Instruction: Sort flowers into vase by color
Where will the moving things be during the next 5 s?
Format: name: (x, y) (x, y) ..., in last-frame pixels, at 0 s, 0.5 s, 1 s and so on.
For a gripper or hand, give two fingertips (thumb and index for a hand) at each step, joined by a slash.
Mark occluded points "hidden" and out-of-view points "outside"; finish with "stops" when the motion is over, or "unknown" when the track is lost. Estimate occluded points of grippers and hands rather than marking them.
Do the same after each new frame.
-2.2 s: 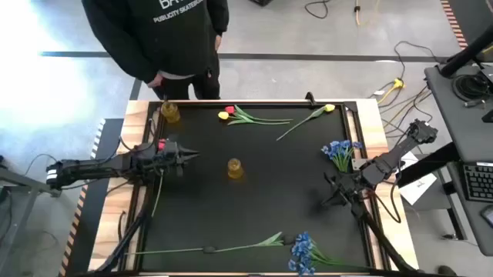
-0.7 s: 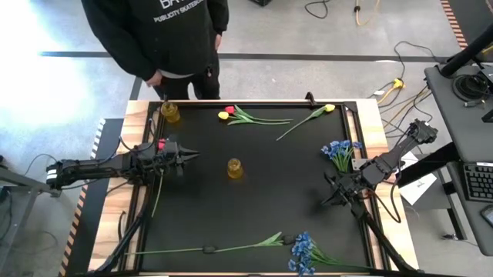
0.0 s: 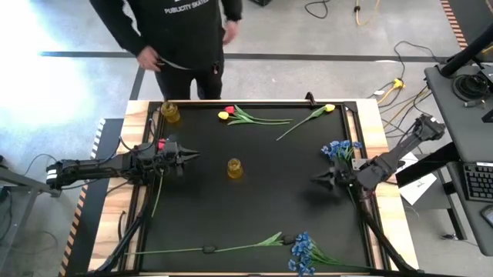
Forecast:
yellow tulip: (307, 120) (307, 120) (307, 120) (307, 120) (307, 119) (306, 118) (301, 116) (286, 113) (267, 119) (247, 124) (234, 131)
left gripper: (200, 152)/(200, 155) (200, 152)/(200, 155) (200, 152)/(200, 155) (199, 152)/(199, 154) (197, 143)/(197, 146) (196, 131)/(196, 133) (199, 126)/(199, 128) (202, 130)/(202, 132) (198, 148)/(198, 151) (195, 167)/(194, 169) (192, 178)/(191, 180)
right gripper: (311, 180)/(313, 178) (301, 175)/(302, 172) (290, 142)/(291, 138) (302, 128)/(310, 121) (312, 120)/(319, 114) (315, 115)/(318, 112) (306, 112)/(309, 110) (284, 108)/(287, 105) (263, 115)/(266, 112) (243, 122)/(245, 119) (230, 130)/(231, 127)
hand on the left: (159, 58)/(160, 69) (183, 17)/(186, 25) (169, 20)/(180, 30) (164, 15)/(178, 25) (176, 9)/(187, 16) (194, 1)/(200, 5) (196, 0)/(203, 2) outside outside outside outside
hand on the right: (226, 34)/(224, 45) (211, 25)/(209, 38) (187, 8)/(175, 22) (175, 7)/(175, 24) outside outside outside outside outside outside outside

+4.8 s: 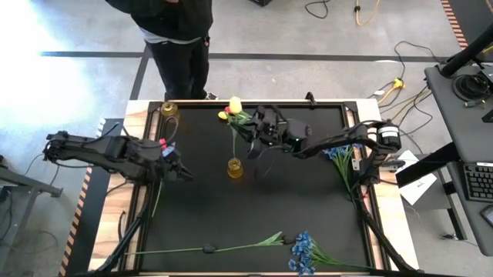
yellow tulip: (235, 128) (232, 135) (229, 142) stops
yellow tulip: (253, 120) (253, 120) (253, 120) (253, 120) (253, 120) (253, 120) (253, 120) (253, 120) (255, 123) (277, 137) (290, 158)
left gripper: (193, 178)/(192, 180) (192, 178)/(191, 181) (191, 179)/(190, 181) (189, 176)/(188, 178) (186, 171)/(185, 173) (186, 163)/(185, 165) (186, 160)/(185, 162) stops
right gripper: (230, 126)/(232, 123) (229, 136)/(230, 133) (228, 145)/(229, 142) (231, 149)/(232, 141) (238, 148)/(238, 132) (253, 134)/(253, 122) (257, 126)/(258, 115) (259, 125)/(260, 119) (260, 126)/(260, 122) (277, 140)/(277, 136) (286, 160)/(287, 155)
hand on the left: outside outside (187, 0)/(193, 1) (188, 0)/(194, 1) (190, 0)/(196, 1) (190, 0)/(196, 1) (189, 0)/(196, 2) (181, 0)/(190, 3) (156, 53)/(158, 60) (146, 70)/(145, 80) (141, 55)/(142, 61)
hand on the right: outside outside (214, 16)/(214, 25) (214, 17)/(214, 25) (214, 18)/(214, 26) (214, 19)/(214, 27) (214, 20)/(213, 28) (212, 21)/(211, 29) (204, 32)/(204, 41) (199, 45)/(199, 54) (208, 53)/(211, 61)

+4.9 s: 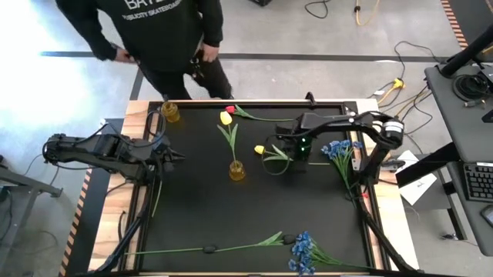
yellow tulip: (290, 158) (290, 158) (268, 142) (249, 129) (237, 132) (232, 142) stops
red tulip: (160, 175) (160, 175) (160, 175) (160, 175) (160, 175) (160, 175) (160, 175) (160, 175) (160, 175) (158, 175) (169, 169)
left gripper: (186, 157)/(185, 159) (190, 154)/(190, 156) (186, 158)/(186, 160) (185, 167)/(184, 169) (183, 180)/(182, 182) (174, 180)/(172, 182) (175, 167)/(171, 169) (177, 157)/(168, 159) (175, 155)/(163, 157) (167, 159)/(161, 160) (173, 154)/(170, 154)
right gripper: (290, 161)/(290, 155) (273, 158)/(274, 154) (260, 142)/(260, 139) (245, 129)/(246, 126) (234, 132)/(236, 129) (231, 141)/(234, 136) (240, 145)/(244, 134) (253, 151)/(257, 137) (264, 159)/(270, 144) (267, 163)/(274, 148) (269, 166)/(275, 151)
hand on the left: (134, 58)/(136, 64) (167, 39)/(167, 48) (168, 20)/(169, 30) (163, 5)/(164, 14) outside (146, 17)/(147, 24) (148, 17)/(149, 25) (148, 18)/(151, 25) (148, 20)/(151, 27) (151, 24)/(153, 31) (153, 26)/(154, 34)
hand on the right: (203, 54)/(205, 62) (231, 49)/(234, 58) (233, 24)/(226, 40) (218, 5)/(209, 17) (194, 23)/(198, 42) (215, 37)/(217, 42) (215, 43)/(219, 49) (212, 46)/(215, 54) (207, 45)/(210, 52) (211, 42)/(214, 50) (214, 41)/(217, 49)

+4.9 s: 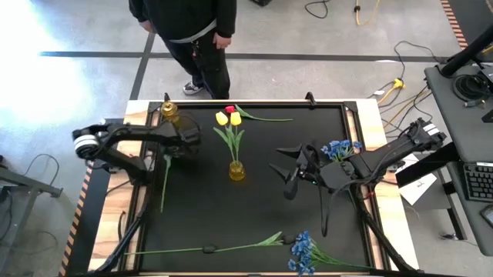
yellow tulip: (228, 142) (228, 142) (228, 142) (228, 142) (228, 142) (225, 137) (221, 134) stops
yellow tulip: (235, 142) (235, 142) (235, 142) (235, 142) (235, 142) (234, 135) (227, 132) (222, 130) stops
red tulip: (166, 171) (182, 164) (196, 161) (208, 158) (217, 150) (222, 148) (221, 146) (209, 152) (191, 167) (188, 172) (188, 172)
amber glass vase: (236, 171) (236, 171) (236, 171) (236, 171) (236, 171) (236, 168) (232, 162) (230, 157) stops
left gripper: (170, 155)/(166, 155) (186, 148)/(183, 149) (200, 152)/(198, 154) (213, 154)/(212, 157) (221, 148)/(221, 151) (226, 144)/(226, 147) (225, 137)/(224, 140) (213, 137)/(212, 140) (192, 143)/(191, 152) (181, 142)/(181, 158) (178, 144)/(178, 159)
right gripper: (269, 164)/(275, 150) (271, 173)/(277, 157) (274, 180)/(278, 162) (277, 186)/(279, 165) (282, 187)/(279, 163) (282, 185)/(279, 161) (278, 178)/(281, 159) (267, 171)/(275, 157) (249, 165)/(256, 152) (231, 160)/(239, 149) (223, 158)/(236, 150)
hand on the right: (214, 41)/(217, 48) (211, 43)/(215, 51) (211, 44)/(215, 52) (211, 45)/(215, 52) (211, 45)/(215, 52) (212, 43)/(215, 51) (211, 44)/(215, 52) (211, 44)/(215, 52) (211, 42)/(214, 50) (208, 41)/(212, 48) (202, 37)/(206, 45)

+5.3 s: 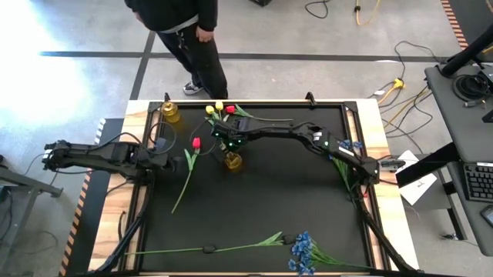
yellow tulip: (219, 132) (220, 132) (218, 130) (217, 129) (213, 125) (202, 122) (200, 123) stops
yellow tulip: (223, 130) (224, 130) (223, 128) (221, 126) (217, 122) (204, 121) stops
amber glass vase: (232, 158) (235, 158) (234, 154) (233, 151) (226, 145) (214, 148) (216, 150) (224, 152) (232, 162) (230, 172) (231, 172)
left gripper: (178, 145)/(178, 160) (178, 145)/(178, 160) (178, 145)/(178, 160) (178, 145)/(178, 160) (180, 144)/(181, 159) (173, 144)/(176, 155) (173, 144)/(173, 148) (188, 141)/(187, 147) (204, 145)/(205, 156) (212, 155)/(217, 163) (217, 155)/(220, 163)
right gripper: (223, 158)/(237, 152) (227, 157)/(239, 152) (226, 155)/(238, 149) (225, 152)/(238, 146) (220, 147)/(232, 141) (208, 151)/(220, 144) (210, 155)/(220, 145) (219, 159)/(227, 145) (226, 170)/(232, 153) (225, 178)/(230, 161) (226, 178)/(230, 160)
hand on the left: (142, 17)/(144, 24) outside outside outside (72, 72)/(67, 76) (77, 69)/(73, 76) (83, 61)/(80, 68) (77, 66)/(73, 72) (76, 67)/(71, 74) (81, 66)/(76, 73) (84, 71)/(79, 79)
hand on the right: (197, 35)/(201, 42) (187, 41)/(191, 48) (162, 44)/(166, 51) (136, 47)/(141, 53) (113, 41)/(116, 47) (118, 27)/(122, 34) (122, 17)/(125, 25) (114, 20)/(117, 28) (112, 21)/(116, 28) (117, 20)/(120, 28) (119, 20)/(122, 28)

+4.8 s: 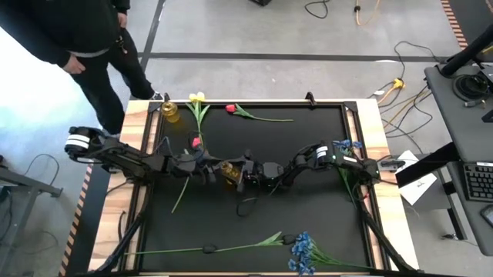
yellow tulip: (198, 124) (198, 124) (198, 124) (198, 124) (198, 124) (199, 123) (203, 124) (205, 144) (205, 151) stops
yellow tulip: (202, 123) (202, 123) (202, 123) (202, 123) (202, 123) (202, 123) (206, 123) (209, 144) (210, 151) stops
left gripper: (218, 157)/(221, 164) (216, 152)/(218, 162) (213, 146)/(215, 159) (210, 130)/(199, 133) (207, 126)/(194, 126) (203, 123)/(197, 123) (206, 121)/(202, 121) (212, 139)/(208, 139) (215, 145)/(204, 145) (216, 147)/(200, 145) (211, 146)/(193, 145)
right gripper: (226, 178)/(230, 161) (228, 178)/(230, 160) (230, 178)/(229, 158) (230, 166)/(233, 146) (230, 159)/(238, 140) (233, 160)/(242, 143) (235, 162)/(246, 144) (249, 165)/(257, 146) (252, 167)/(260, 147) stops
hand on the left: (85, 67)/(80, 74) (83, 77)/(78, 86) (81, 87)/(76, 99) (84, 84)/(79, 93) (85, 83)/(79, 92) (87, 82)/(82, 92) (88, 82)/(82, 92) (85, 84)/(79, 92) stops
hand on the right: (119, 20)/(122, 28) outside outside (99, 22)/(103, 29) (99, 22)/(103, 29) outside outside (100, 24)/(105, 32) stops

